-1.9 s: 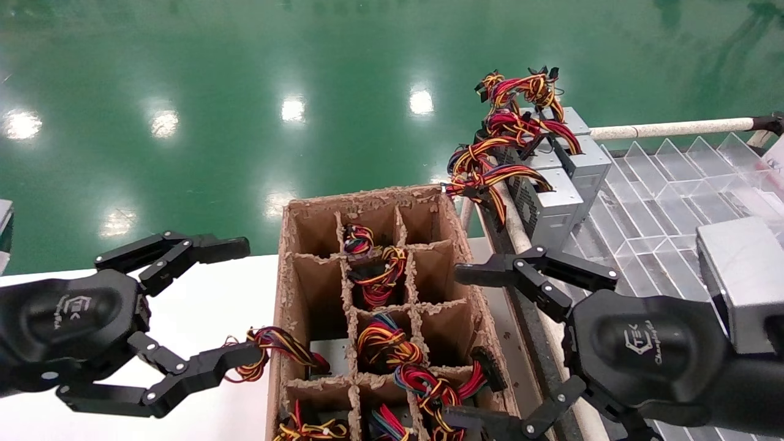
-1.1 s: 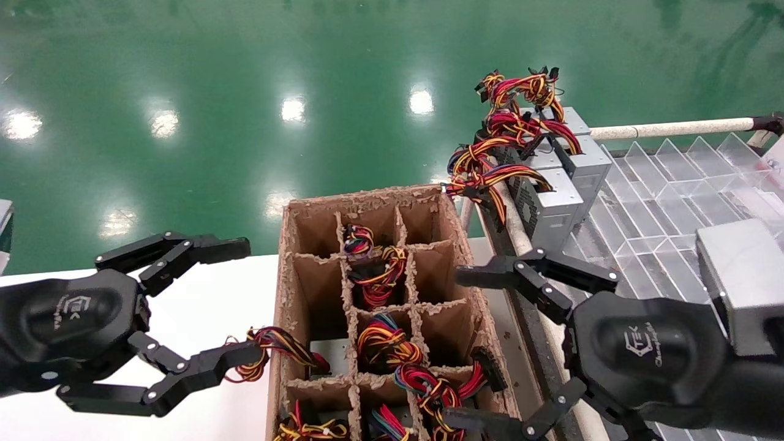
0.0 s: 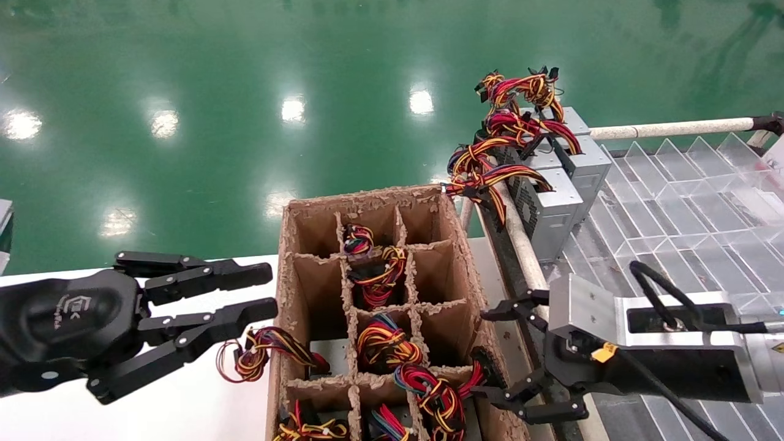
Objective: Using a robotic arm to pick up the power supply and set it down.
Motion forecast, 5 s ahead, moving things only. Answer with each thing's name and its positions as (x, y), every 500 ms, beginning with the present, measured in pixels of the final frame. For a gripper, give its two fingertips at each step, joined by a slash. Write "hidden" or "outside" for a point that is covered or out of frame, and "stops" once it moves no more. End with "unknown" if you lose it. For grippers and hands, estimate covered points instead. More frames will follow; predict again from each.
gray power supply with colored cables: (452, 409) (452, 409) (458, 415) (457, 415) (475, 371) (543, 314) (612, 257) (638, 234) (609, 225) (584, 236) (572, 245)
robot's left gripper: (272, 304)/(267, 265) (273, 288)/(272, 278) stops
robot's right gripper: (492, 399)/(496, 337) (489, 393)/(491, 356) (491, 384)/(492, 370) (484, 362)/(484, 356) (508, 252)/(508, 246) (604, 82)/(606, 75) (734, 2)/outside (744, 67)/(746, 62) (709, 80)/(711, 75) (667, 105)/(668, 101) (626, 129)/(628, 125)

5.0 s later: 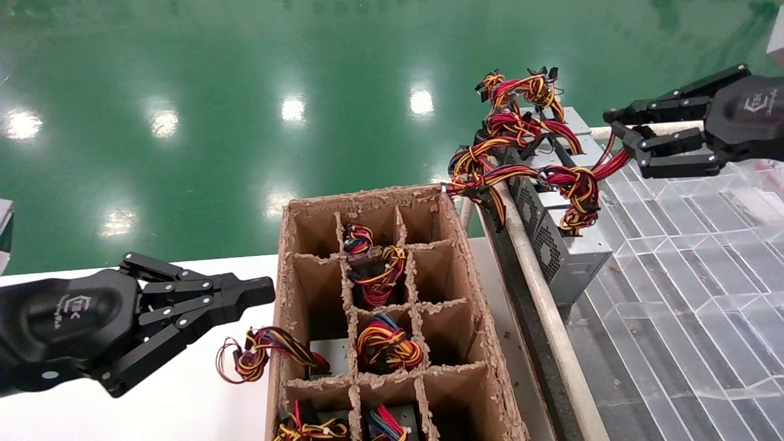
robot's left gripper: (273, 286)/(272, 281) (273, 286)/(272, 281) (273, 286)/(272, 281) (273, 286)/(272, 281) (273, 286)/(272, 280) (273, 296)/(270, 271) (267, 322)/(259, 253) (258, 340)/(248, 243) stops
robot's right gripper: (626, 129)/(628, 125) (613, 124)/(615, 117) (589, 131)/(598, 102) (552, 180)/(566, 125) (521, 242)/(534, 170) (495, 312)/(503, 229) (477, 404)/(480, 297) (474, 432)/(475, 315) (475, 425)/(476, 310) stops

